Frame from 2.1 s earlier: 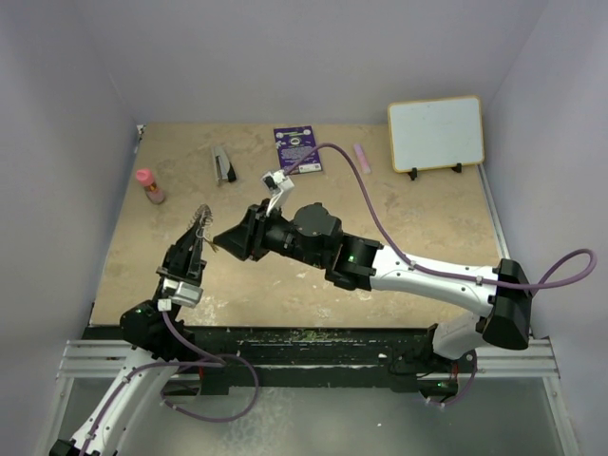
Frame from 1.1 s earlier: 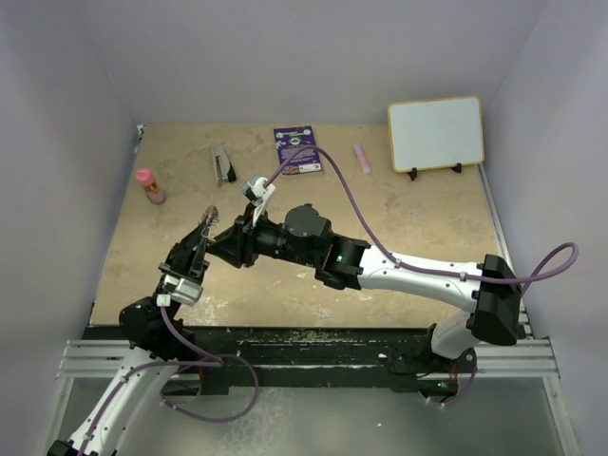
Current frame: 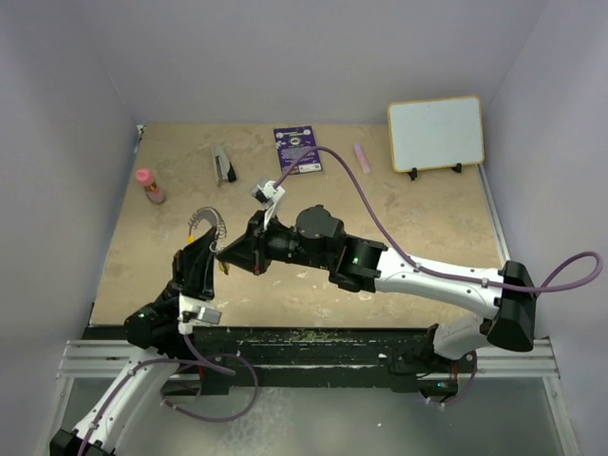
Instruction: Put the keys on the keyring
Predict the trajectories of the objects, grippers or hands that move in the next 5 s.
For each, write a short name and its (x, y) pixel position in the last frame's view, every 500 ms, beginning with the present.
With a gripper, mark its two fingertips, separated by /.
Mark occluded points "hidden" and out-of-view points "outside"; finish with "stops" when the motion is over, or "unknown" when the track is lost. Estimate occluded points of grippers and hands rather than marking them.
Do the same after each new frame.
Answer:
large metal keyring with yellow grip: (207, 230) (200, 226) (218, 230) (227, 237) stops
small key with yellow tag: (222, 264) (234, 284) (263, 265) (266, 269) (260, 266) (258, 270) hidden hidden hidden hidden hidden
robot's left gripper: (216, 228)/(217, 228) (214, 233)/(215, 233) (238, 235)/(238, 235) (245, 238)/(245, 238) stops
robot's right gripper: (219, 254)/(219, 254) (230, 274)/(230, 274) (259, 251)/(259, 251) (264, 260)/(264, 260) (255, 256)/(255, 256) (254, 261)/(254, 261) stops

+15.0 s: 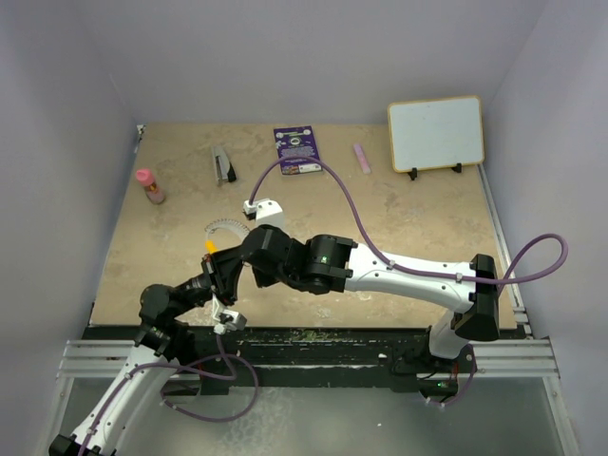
large metal keyring with yellow grip: (230, 241) (228, 240) (224, 237) (221, 236) (220, 236) (218, 235) (217, 235) (217, 236) (221, 241) (226, 247) (236, 253)
small key with yellow tag: hidden hidden hidden hidden hidden hidden (243, 276) (241, 276) (242, 276) (244, 276) (252, 287)
robot's left gripper: (249, 245)/(249, 245) (249, 244)/(249, 244) (244, 239)/(244, 239) (242, 238)/(242, 238) (241, 238)/(242, 238) (240, 237)/(240, 238) (239, 238)/(239, 238) (239, 240)/(240, 240) (242, 246)/(242, 246) (246, 252)/(247, 253) (251, 259)/(252, 259)
robot's right gripper: (256, 267)/(256, 267) (254, 267)/(254, 267) (251, 266)/(251, 266) (248, 266)/(248, 266) (246, 266)/(246, 266) (241, 266)/(241, 266) (238, 267)/(238, 267) (236, 265)/(236, 265) (237, 264)/(237, 264) (239, 265)/(239, 265) (235, 247)/(238, 246)

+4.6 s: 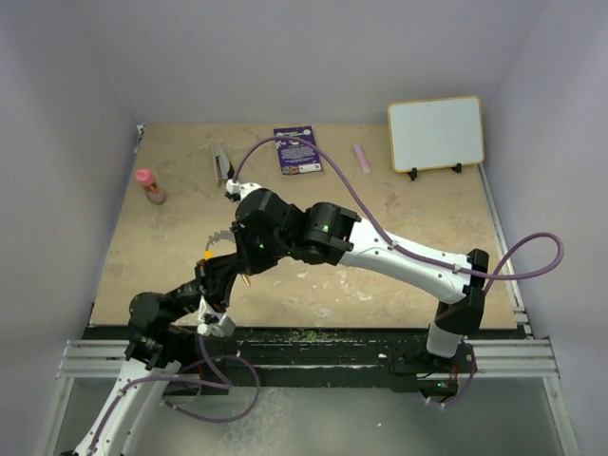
large metal keyring with yellow grip: (227, 248) (237, 254) (240, 253) (212, 226) (197, 224) (193, 226) (186, 230) (185, 232) (196, 227) (217, 231) (221, 232)
small key with yellow tag: (244, 276) (254, 288) (261, 298) (257, 297) (257, 297) (256, 296) (259, 298) (265, 285) (267, 253) (263, 253) (249, 265)
robot's left gripper: (246, 253)/(247, 253) (252, 259)/(252, 260) (252, 245)/(252, 245) (214, 210)/(215, 210) (199, 211)/(199, 211) (196, 214)/(196, 214) (190, 217)/(190, 217) (194, 219)/(194, 219) (210, 219)/(211, 219) (239, 236)/(239, 236) (238, 235)/(238, 235)
robot's right gripper: (239, 264)/(239, 264) (234, 246)/(237, 245) (268, 249)/(270, 247) (269, 291)/(277, 288) (254, 297)/(260, 293) (257, 302)/(263, 299) (264, 304)/(264, 304) (271, 281)/(271, 281) (269, 245)/(269, 245) (263, 242)/(263, 242) (254, 262)/(254, 262)

